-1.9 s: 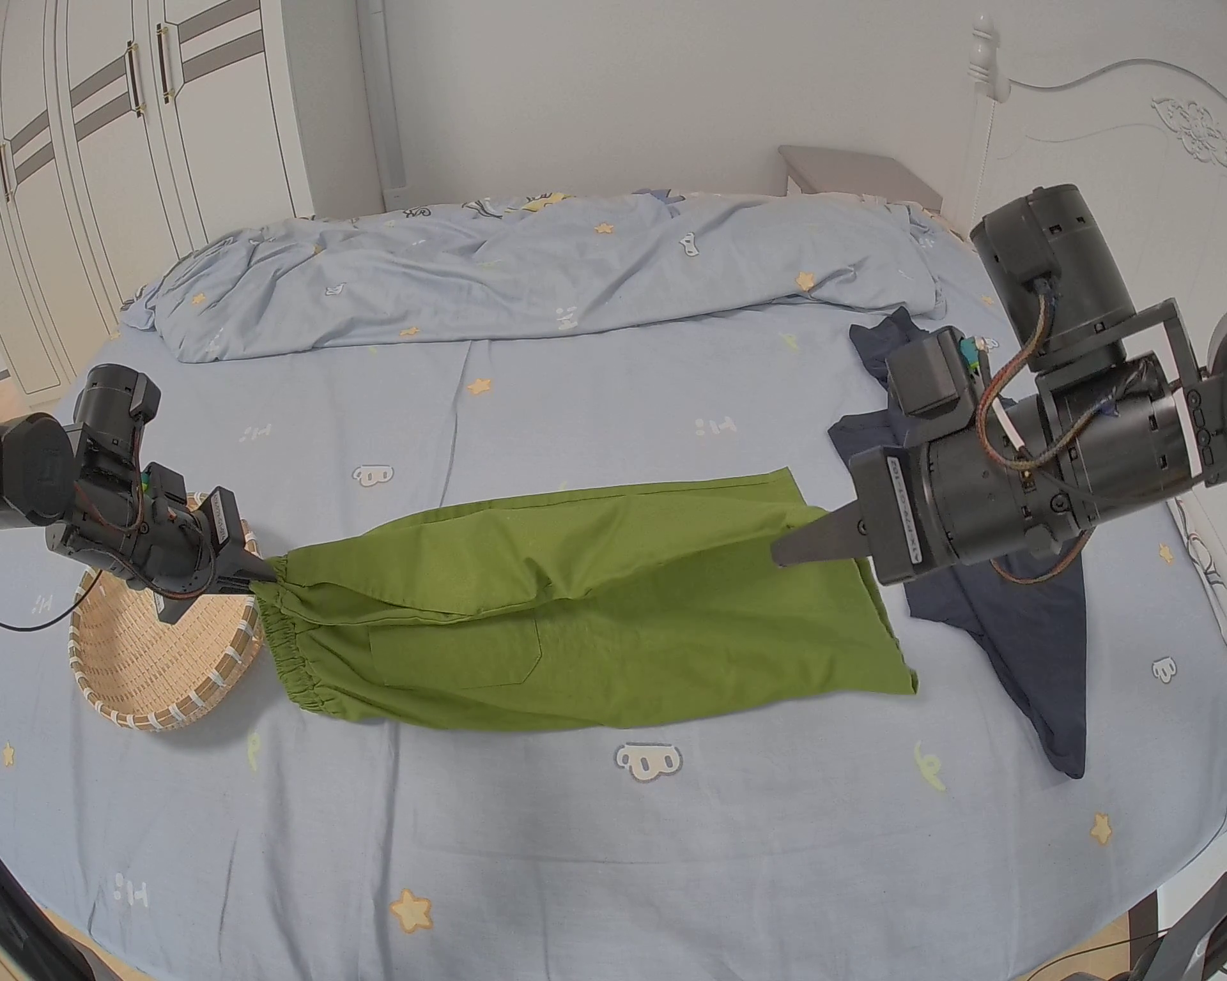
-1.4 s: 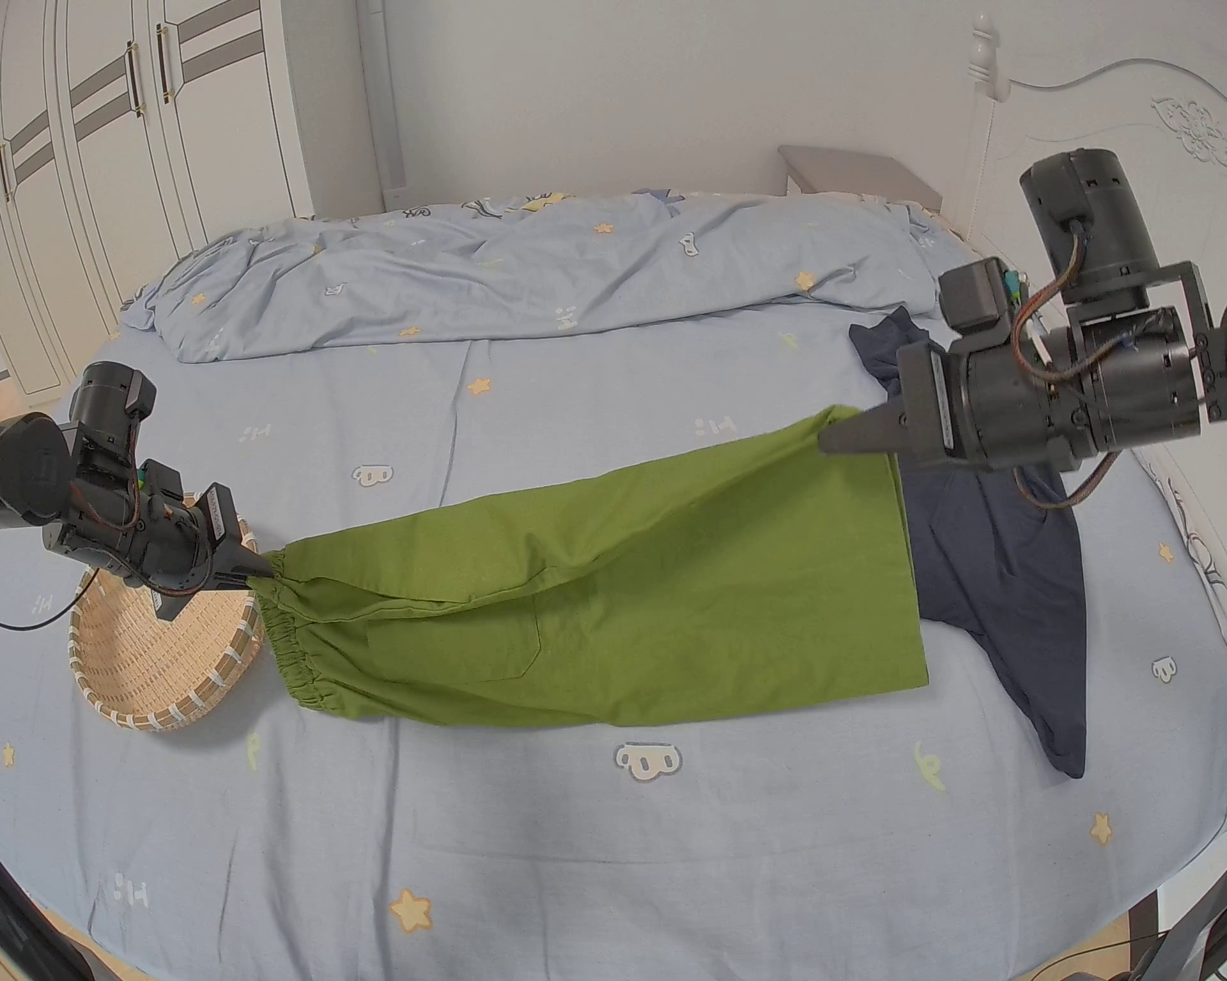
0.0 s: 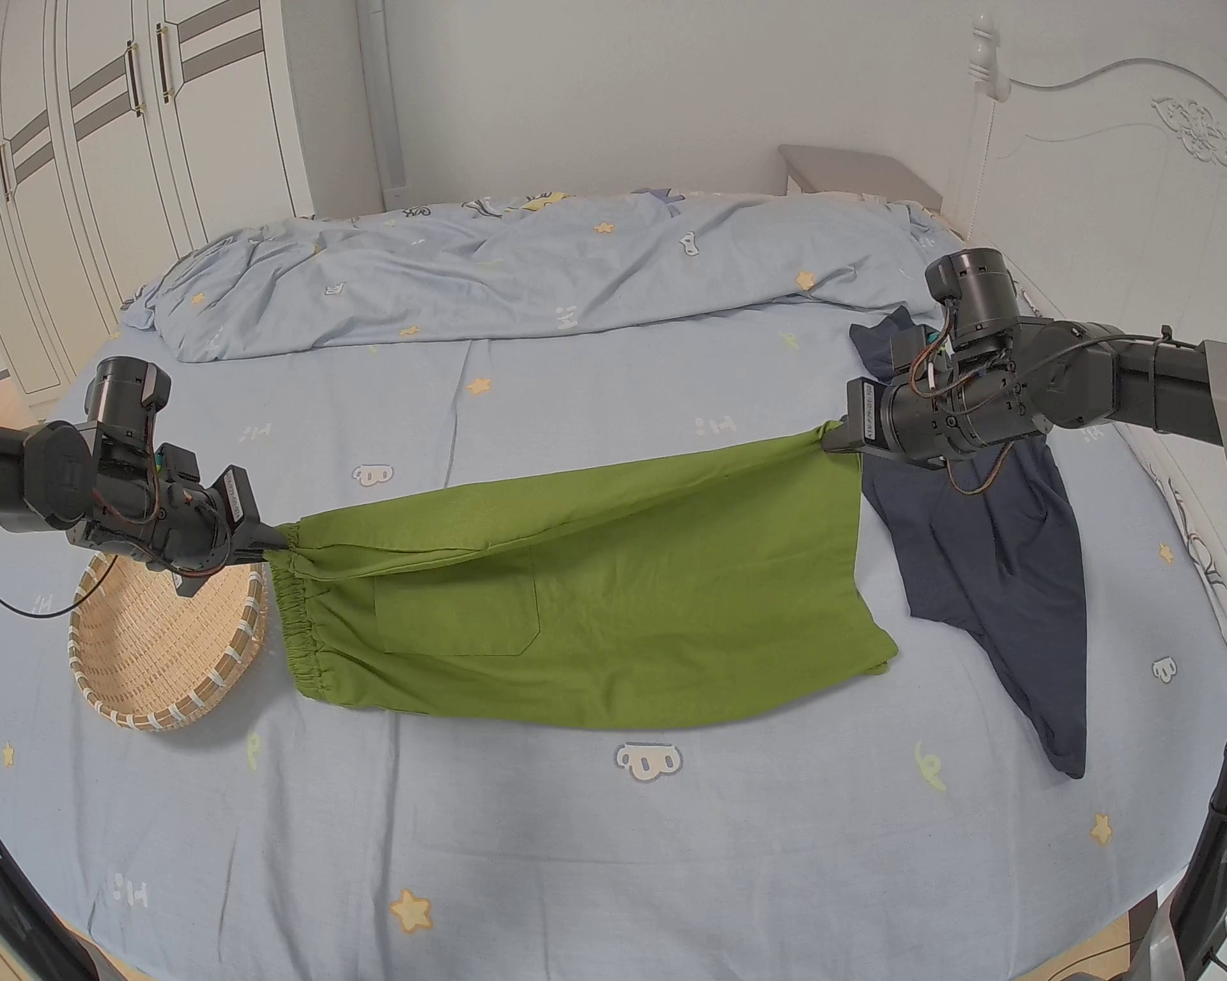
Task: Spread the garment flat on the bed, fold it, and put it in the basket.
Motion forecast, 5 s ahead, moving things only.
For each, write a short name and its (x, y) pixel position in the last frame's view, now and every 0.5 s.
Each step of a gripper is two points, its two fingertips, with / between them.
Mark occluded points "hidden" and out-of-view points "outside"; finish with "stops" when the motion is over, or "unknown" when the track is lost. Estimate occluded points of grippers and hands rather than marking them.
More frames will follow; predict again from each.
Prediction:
robot's left gripper: (279, 547)/(285, 541) (293, 547)/(298, 541) (294, 538)/(300, 533) (297, 533)/(302, 528) (286, 548)/(329, 509) (296, 541)/(362, 483) (342, 540)/(404, 481) (330, 524)/(387, 466) (299, 520)/(359, 454) (293, 591)/(359, 546) (318, 612)/(385, 574)
robot's right gripper: (826, 444)/(831, 446) (825, 458)/(830, 459) (810, 464)/(815, 465) (800, 473)/(805, 474) (788, 485)/(810, 489) (757, 492)/(832, 506) (778, 516)/(851, 540) (810, 512)/(881, 539) (811, 487)/(881, 517) (845, 479)/(905, 516) (844, 484)/(904, 521)

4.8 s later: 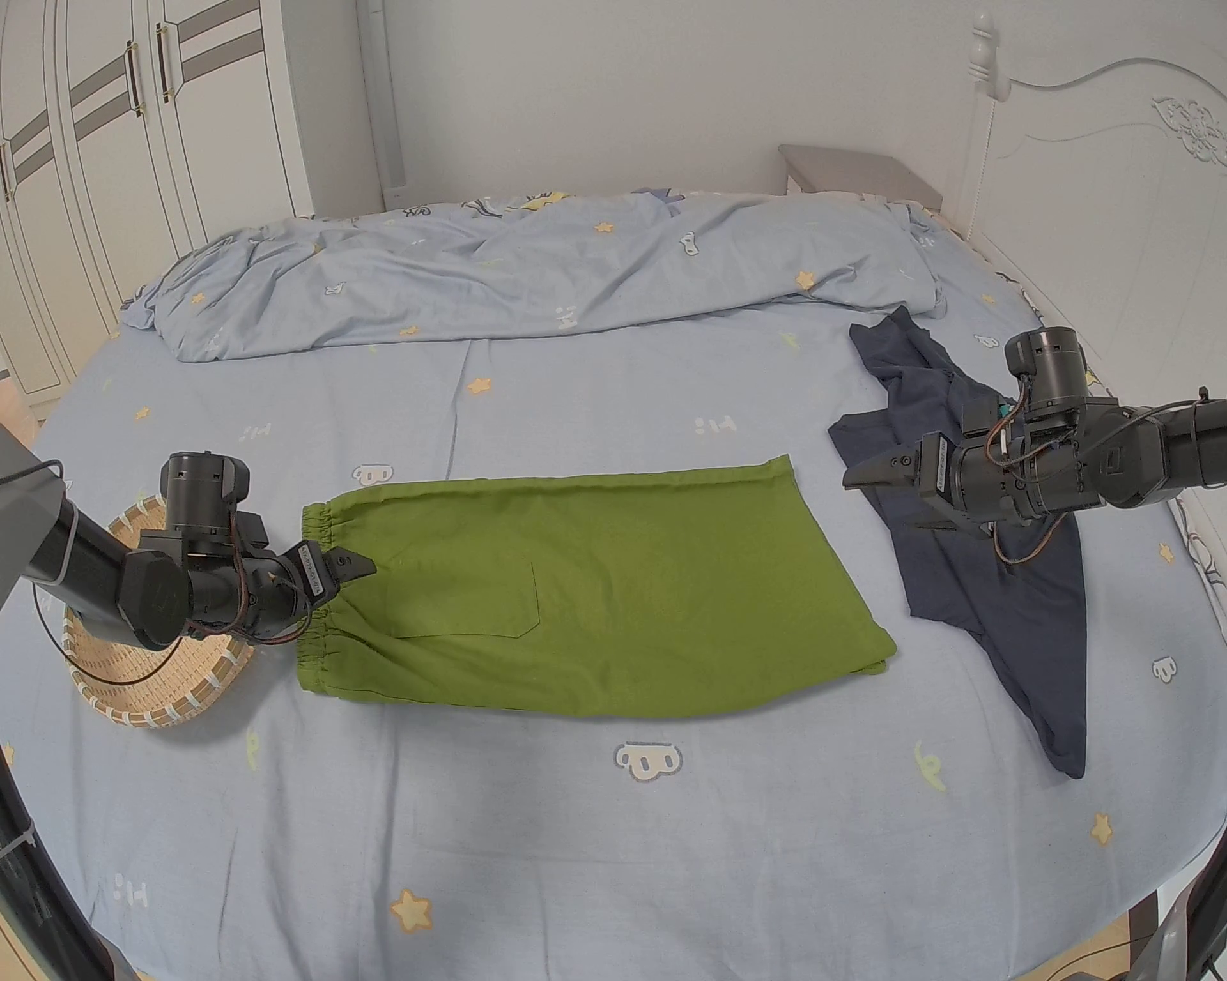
green shorts: (591, 592) (591, 592) (591, 592) (586, 592) (582, 589) (580, 585) (579, 584) (579, 584) (579, 584) (584, 589) (605, 667)
robot's left gripper: (304, 608)/(371, 568) (319, 620)/(385, 582) (331, 622)/(383, 569) (347, 611)/(360, 597) (352, 581)/(361, 572) (349, 558)/(358, 549) (348, 558)/(357, 549) (348, 559)/(357, 550) (348, 559)/(357, 550) (346, 563)/(355, 554) (343, 625)/(353, 618)
robot's right gripper: (847, 482)/(906, 519) (844, 484)/(904, 521) (845, 484)/(905, 521) (844, 485)/(904, 522) (839, 519)/(900, 549) (825, 581)/(886, 602) (791, 620)/(856, 637) (793, 623)/(854, 640) (829, 628)/(836, 630) (849, 610)/(854, 612) (891, 691)/(897, 692)

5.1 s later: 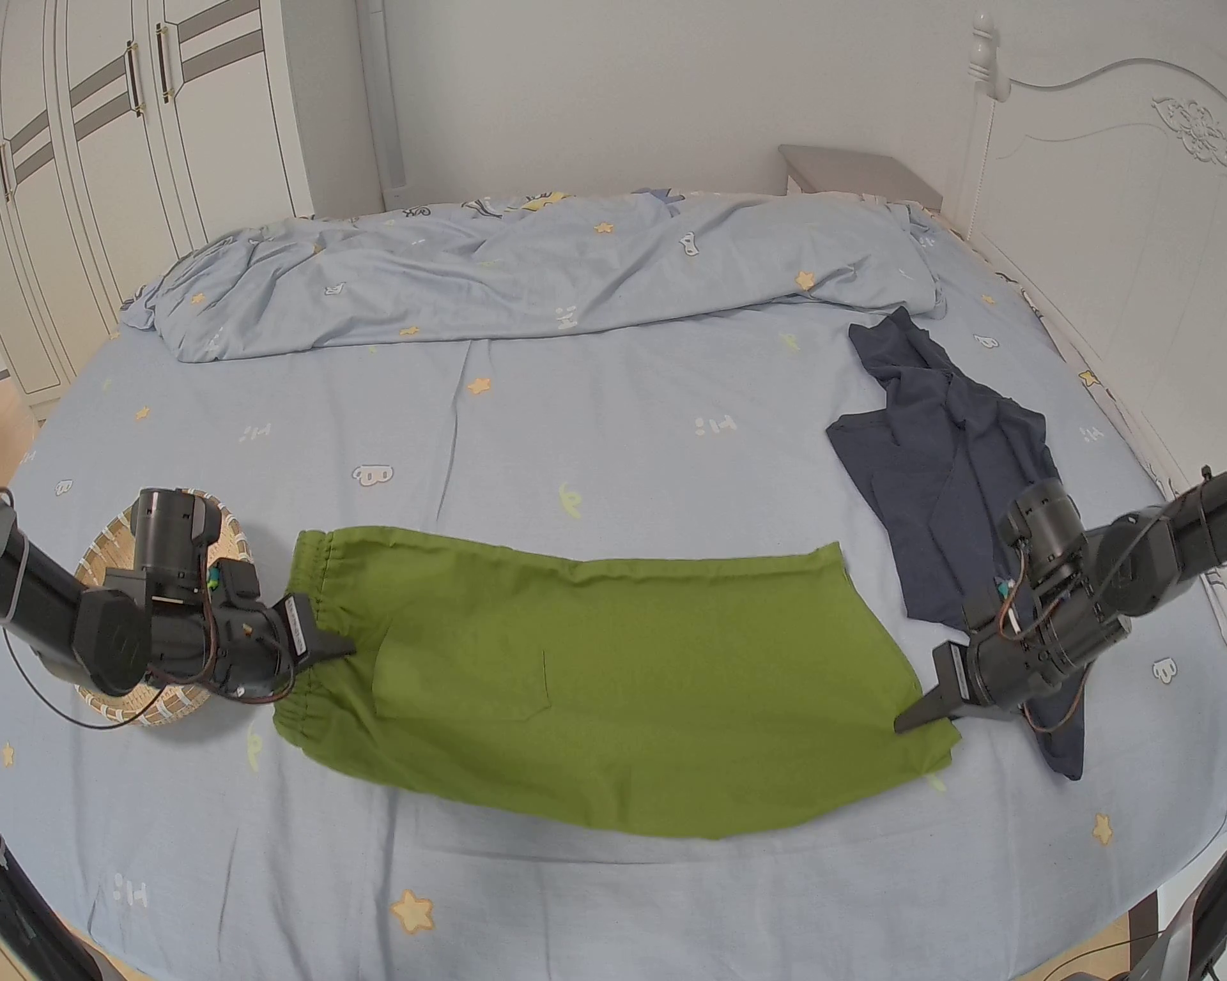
green shorts: (610, 686) (617, 801) (601, 806) (551, 795) (517, 786) (550, 780) (629, 792) (647, 809) (662, 814) stops
robot's left gripper: (338, 652)/(349, 645) (325, 784)/(337, 780) (315, 779)/(326, 776) (253, 740)/(265, 737) (233, 716)/(246, 714) (339, 661)/(360, 660) (567, 707)/(593, 704) (599, 736)/(674, 725) (567, 738)/(724, 707) (484, 749)/(602, 700) (444, 784)/(526, 765)
robot's right gripper: (901, 725)/(907, 726) (919, 849)/(925, 848) (891, 858)/(950, 845) (909, 723)/(980, 715) (925, 696)/(995, 693) (927, 695)/(997, 691) (928, 698)/(998, 694) (928, 699)/(997, 695) (928, 698)/(998, 694) (932, 689)/(1002, 685) (936, 690)/(1005, 684)

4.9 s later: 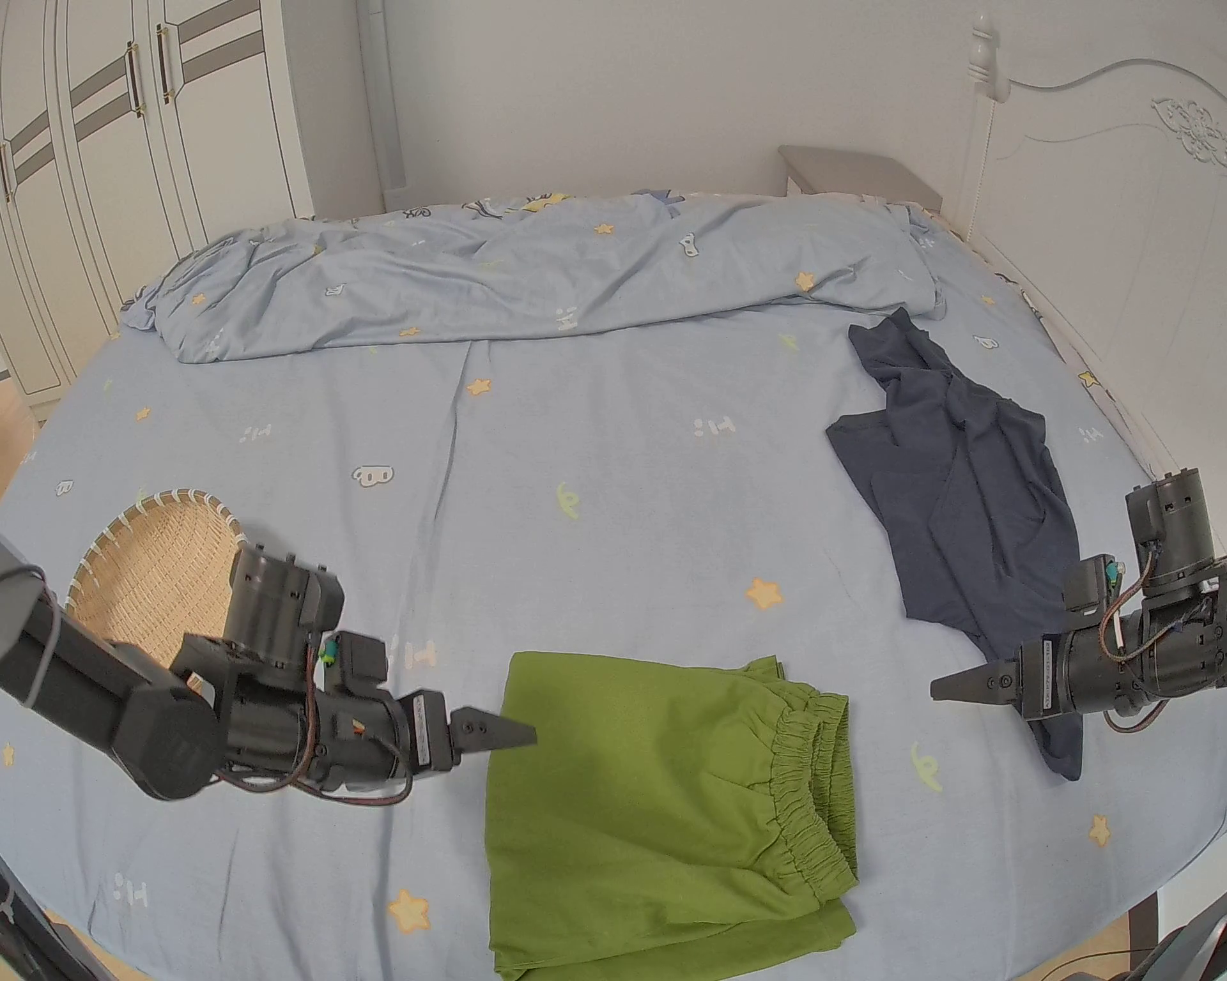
green shorts: (665, 814) (665, 814) (665, 814) (671, 814) (642, 810) (600, 809) (558, 810) (515, 810) (496, 791) (483, 766) (430, 687)
robot's left gripper: (450, 755)/(533, 732) (489, 800)/(568, 782) (528, 814)/(608, 789) (564, 819)/(643, 796) (573, 804)/(580, 802) (454, 772)/(460, 769) (424, 749)/(430, 746) (435, 777)/(442, 775) (453, 801)/(460, 799) (469, 791)/(477, 793) (405, 657)/(414, 664)
robot's right gripper: (935, 690)/(1004, 684) (938, 689)/(1007, 682) (940, 689)/(1008, 682) (938, 694)/(1006, 685) (937, 695)/(1006, 686) (938, 697)/(1007, 688) (932, 705)/(1002, 694) (933, 705)/(1002, 693) (936, 700)/(1005, 688) (950, 684)/(1017, 672) (981, 662)/(1044, 651)

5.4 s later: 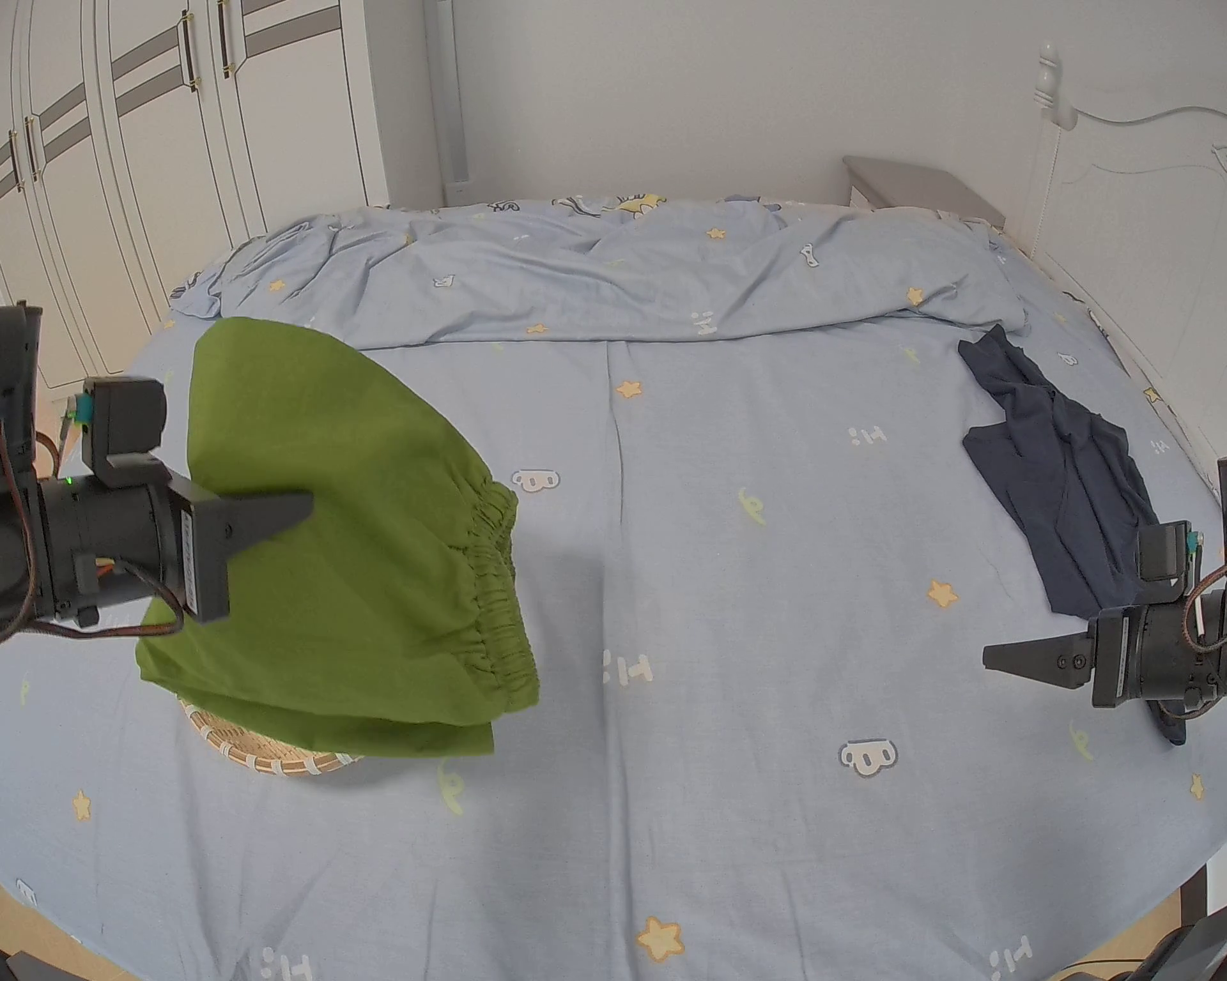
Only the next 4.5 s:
green shorts: (339, 559) (312, 573) (305, 600) (313, 636) stops
robot's left gripper: (298, 490)/(306, 494) (249, 442)/(257, 442) (246, 598)/(253, 599) (251, 648)/(260, 647) (182, 601)/(258, 591) (92, 543)/(170, 538) (35, 751)/(110, 803) (53, 833)/(131, 874) (56, 823)/(141, 869) (56, 823)/(142, 869)
robot's right gripper: (987, 657)/(1049, 645) (991, 655)/(1052, 643) (986, 670)/(1046, 653) (977, 687)/(1038, 665) (978, 686)/(1039, 665) (1008, 680)/(1064, 649) (1135, 785)/(1173, 709) (1141, 870)/(1199, 802) (1168, 801)/outside (1167, 820)/outside

